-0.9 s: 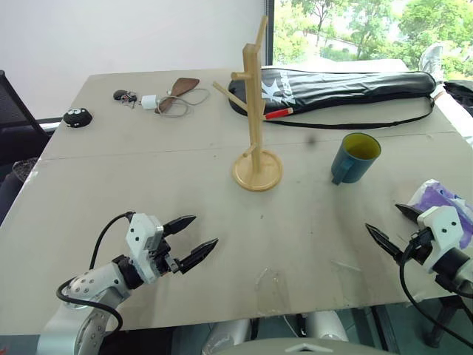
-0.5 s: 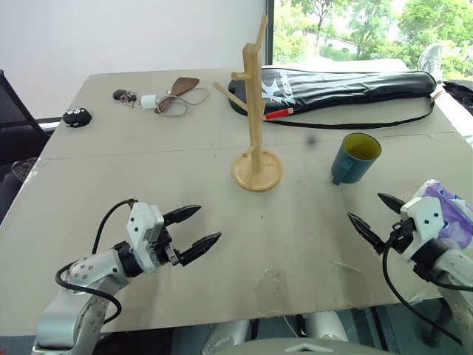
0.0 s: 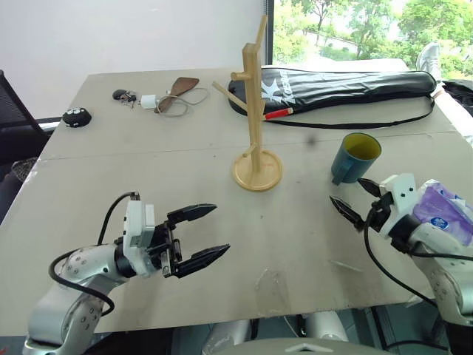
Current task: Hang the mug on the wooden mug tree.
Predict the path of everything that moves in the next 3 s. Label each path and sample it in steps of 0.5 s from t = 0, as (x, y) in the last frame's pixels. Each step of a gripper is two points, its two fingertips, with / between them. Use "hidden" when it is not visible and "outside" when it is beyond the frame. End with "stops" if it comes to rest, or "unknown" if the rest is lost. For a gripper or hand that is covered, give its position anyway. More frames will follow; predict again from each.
blue mug with yellow interior: (356, 158) (356, 158) (356, 150) (337, 120) (315, 95) (294, 110) (287, 125)
left gripper: (217, 206)/(230, 245) (220, 203)/(234, 243) (211, 198)/(228, 236) (190, 192)/(211, 229) (178, 191)/(199, 227) (174, 195)/(194, 230) (171, 196)/(191, 231)
right gripper: (330, 196)/(358, 179) (316, 189)/(342, 175) (324, 176)/(337, 168) (309, 150)/(316, 146) (289, 133)/(295, 129) (273, 140)/(279, 137) (267, 149)/(273, 146)

